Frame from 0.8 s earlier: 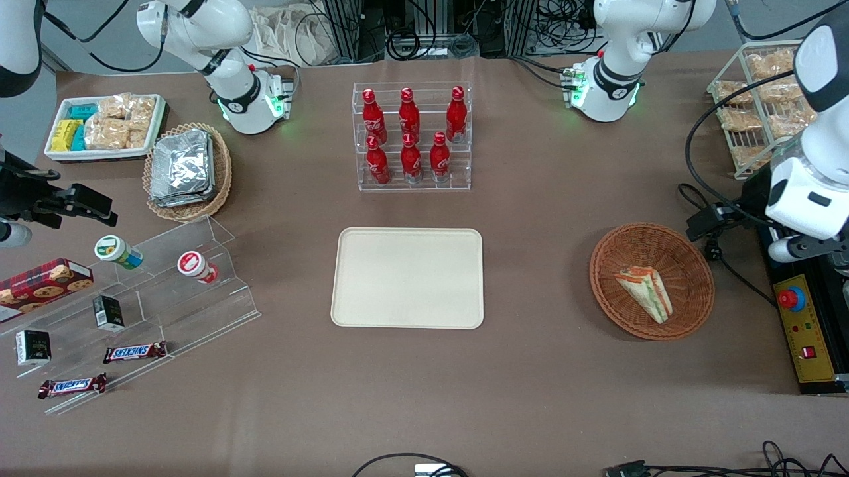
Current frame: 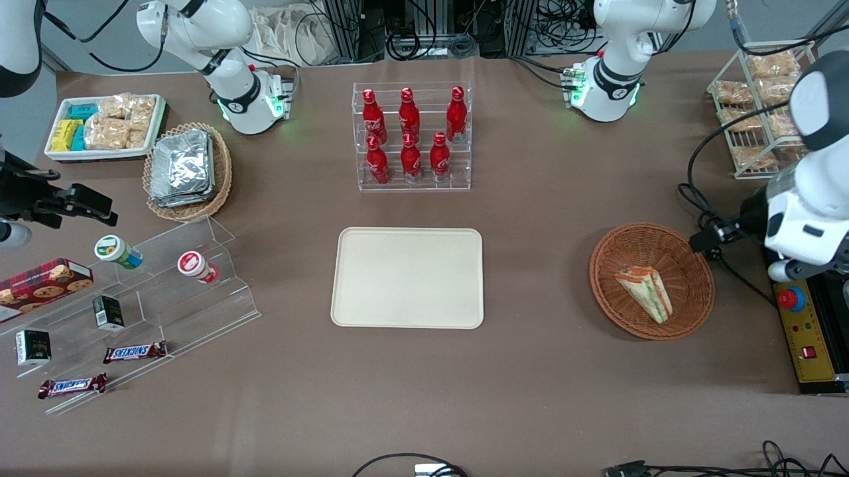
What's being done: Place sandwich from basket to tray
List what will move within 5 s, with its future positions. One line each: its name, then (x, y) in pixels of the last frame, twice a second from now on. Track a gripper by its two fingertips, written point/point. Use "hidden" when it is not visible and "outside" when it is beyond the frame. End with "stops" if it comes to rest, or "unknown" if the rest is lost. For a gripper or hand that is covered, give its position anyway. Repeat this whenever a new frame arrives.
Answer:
wrapped triangular sandwich: (645, 291) (645, 291) (645, 291) (650, 295) (663, 296) (637, 292) (564, 293) (492, 294) (458, 294) stops
right gripper: (691, 237)/(694, 252) (674, 255)/(670, 269) (657, 273)/(646, 286) (657, 285)/(644, 295) (670, 283)/(658, 292) (644, 279)/(630, 287) (574, 286)/(557, 291) (503, 293)/(483, 295) (482, 288)/(458, 288) (504, 271)/(479, 271) (605, 227)/(600, 237)

